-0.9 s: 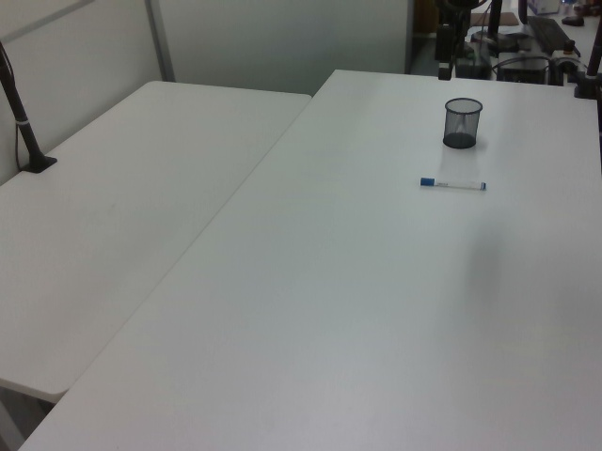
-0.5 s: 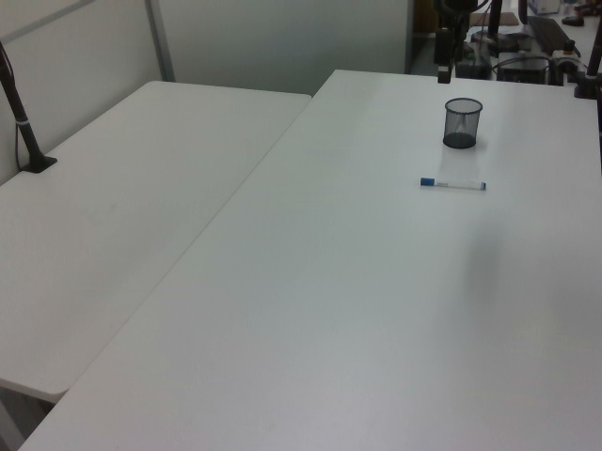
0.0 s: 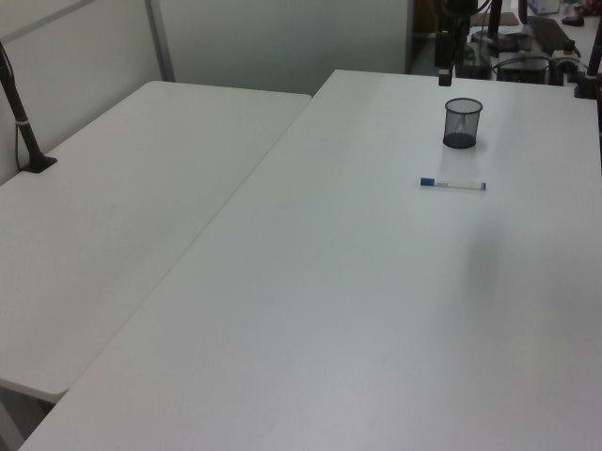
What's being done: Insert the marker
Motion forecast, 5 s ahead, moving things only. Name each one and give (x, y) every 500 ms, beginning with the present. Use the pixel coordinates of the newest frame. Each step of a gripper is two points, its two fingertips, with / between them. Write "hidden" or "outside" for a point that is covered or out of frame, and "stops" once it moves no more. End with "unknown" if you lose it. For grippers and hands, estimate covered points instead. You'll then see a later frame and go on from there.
white marker with blue cap: (453, 184) (453, 184) (453, 184) (453, 184) (453, 184) (451, 176) (441, 140) (441, 92) (450, 80) (452, 85) (457, 107)
gripper: (458, 65)/(445, 86) (460, 72)/(451, 93) (451, 119)/(446, 139) (440, 161)/(437, 175) (435, 176)/(433, 184) (435, 180)/(434, 184) (422, 140)/(421, 144) (426, 77)/(424, 80) (441, 66)/(439, 69) (440, 72)/(437, 75) (442, 71)/(436, 79)

